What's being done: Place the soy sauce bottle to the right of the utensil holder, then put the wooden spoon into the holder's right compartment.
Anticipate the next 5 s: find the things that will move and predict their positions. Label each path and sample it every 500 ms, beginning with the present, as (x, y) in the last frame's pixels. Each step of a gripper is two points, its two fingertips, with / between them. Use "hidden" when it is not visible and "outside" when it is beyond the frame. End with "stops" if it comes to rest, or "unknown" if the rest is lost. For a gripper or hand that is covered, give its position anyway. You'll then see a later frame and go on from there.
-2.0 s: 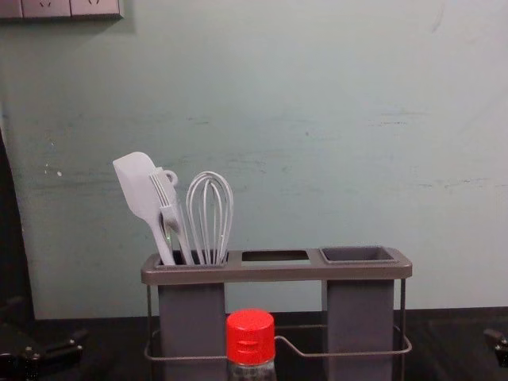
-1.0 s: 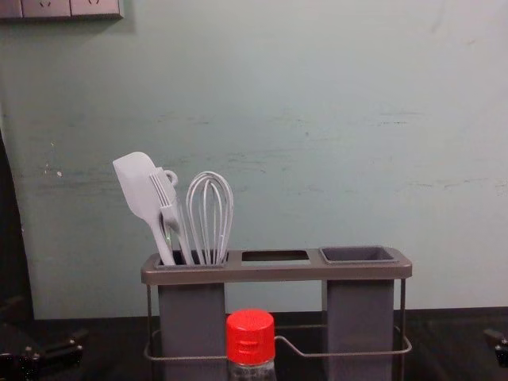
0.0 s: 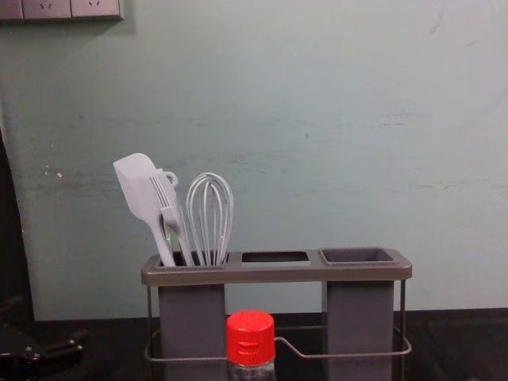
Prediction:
red-capped soy sauce bottle: (251, 348) (251, 348) (251, 348) (251, 348) (251, 348) (251, 348) (250, 340) (309, 322) (447, 321) (498, 324) (481, 313)
robot's right gripper: outside outside/(449, 355) outside/(346, 340) (209, 371)/(286, 321) (192, 362)/(269, 314) (199, 353)/(253, 321) (206, 333)/(237, 314) (271, 280)/(300, 267) (411, 267)/(434, 258) (486, 254)/outside (455, 243)/(476, 236)

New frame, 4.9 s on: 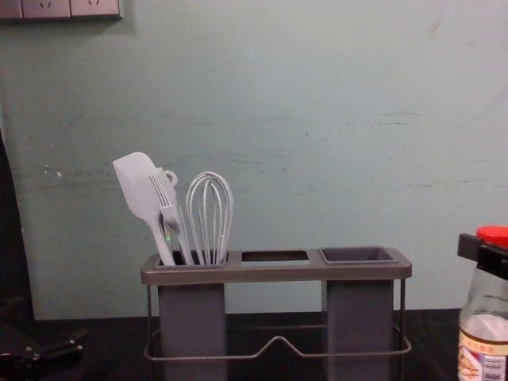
red-capped soy sauce bottle: (487, 314) (459, 310) (449, 311) (444, 314) (441, 316) stops
robot's right gripper: (464, 245)/(484, 238) (433, 241)/(453, 235) (426, 242)/(445, 237) (421, 251)/(441, 247) (415, 250)/(447, 243) (419, 226)/(469, 217) (424, 194)/(477, 182) (415, 219)/(470, 202) (408, 306)/(466, 279) (391, 377)/(451, 345) (391, 378)/(451, 347)

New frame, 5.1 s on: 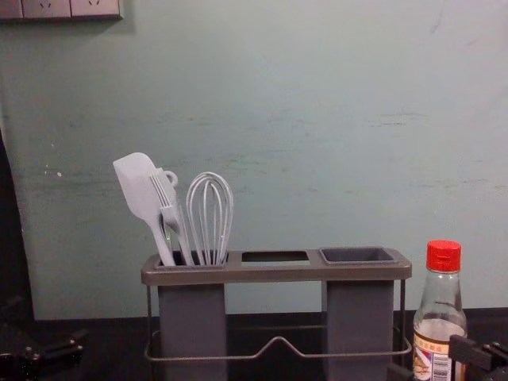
robot's right gripper: (391, 378)/(451, 346) (391, 376)/(451, 345) (391, 376)/(451, 345) outside/(440, 370) outside outside outside outside outside outside outside

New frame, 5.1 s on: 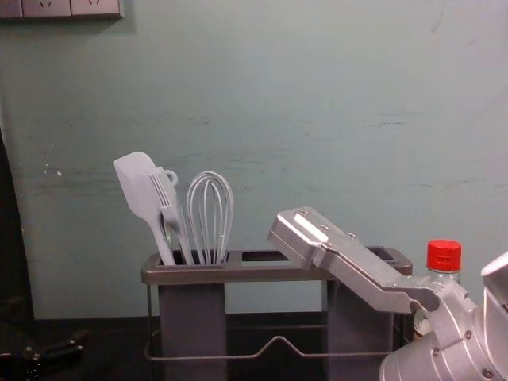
wooden spoon: hidden hidden (318, 346) (445, 215) (484, 106) (484, 101) (476, 105) (406, 104) (358, 103) (332, 144) (331, 190)
robot's right gripper: outside outside outside/(328, 352) (399, 203)/(450, 186) (450, 84)/(503, 80) (449, 86)/(503, 82) (440, 80)/(494, 76) (349, 47)/(395, 39) (311, 42)/(355, 37) (290, 77)/(336, 74) (285, 135)/(331, 129)

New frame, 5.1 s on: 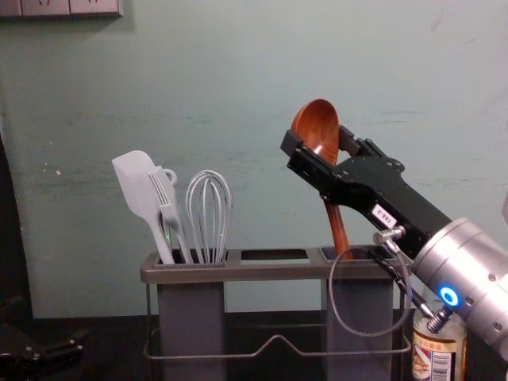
wooden spoon: (332, 198) (336, 217) (333, 259) stops
robot's right gripper: (289, 139)/(335, 133) (291, 146)/(343, 140) (298, 128)/(355, 122) (327, 46)/(386, 45) outside (452, 64)/outside (461, 202)/outside (466, 250)/outside (482, 283)/outside (482, 296)/outside (481, 296)/outside

